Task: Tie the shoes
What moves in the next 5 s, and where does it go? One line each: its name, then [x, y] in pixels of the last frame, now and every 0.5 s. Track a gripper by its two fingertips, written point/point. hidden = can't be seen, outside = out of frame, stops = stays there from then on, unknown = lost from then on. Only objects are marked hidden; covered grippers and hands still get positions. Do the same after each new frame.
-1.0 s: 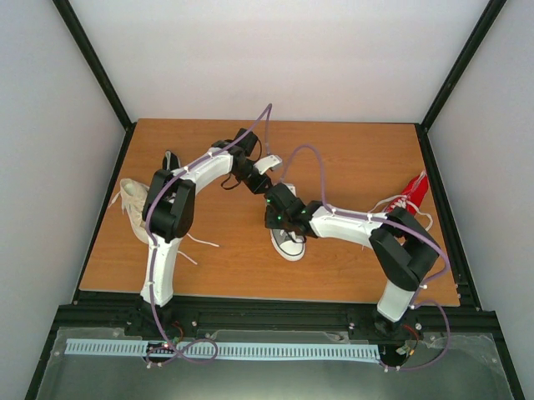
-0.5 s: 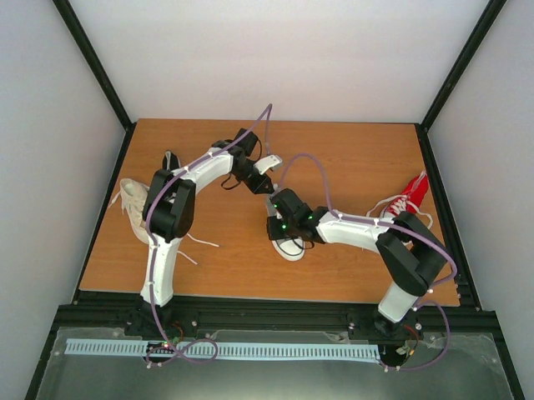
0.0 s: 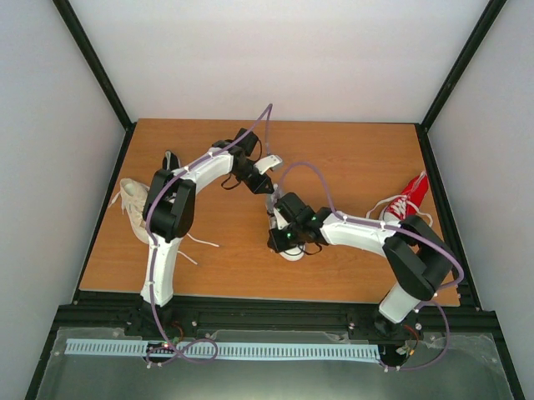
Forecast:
grey sneaker with white laces: [285, 224] [285, 224] [285, 224] [285, 224] [285, 224] [285, 224] [284, 224] [283, 224] [281, 224] [298, 208] [317, 184]
robot's left gripper: [271, 190]/[272, 191] [268, 177]/[276, 189] [264, 177]/[273, 188] [269, 191]/[277, 198] [275, 200]/[275, 200] [265, 210]/[265, 210] [262, 212]/[262, 212] [246, 199]/[255, 208] [224, 195]/[235, 202] stops
robot's right gripper: [269, 245]/[271, 244] [284, 202]/[298, 200] [285, 200]/[299, 202] [283, 200]/[295, 204] [289, 205]/[290, 205] [290, 208]/[290, 208] [291, 213]/[292, 213] [277, 191]/[293, 190] [251, 199]/[264, 194] [296, 176]/[297, 176] [324, 151]/[324, 151]

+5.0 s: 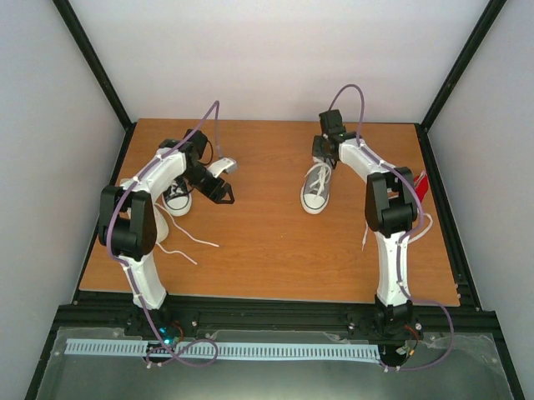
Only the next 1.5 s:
grey sneaker with white laces: [317, 182] [320, 168] stops
robot's left gripper: [222, 194]/[233, 202] [220, 192]/[234, 202] [210, 182]/[230, 196] [164, 192]/[192, 198]
robot's right gripper: [324, 149]/[324, 149] [317, 137]/[339, 139] [362, 146]/[394, 154] [366, 199]/[396, 207]

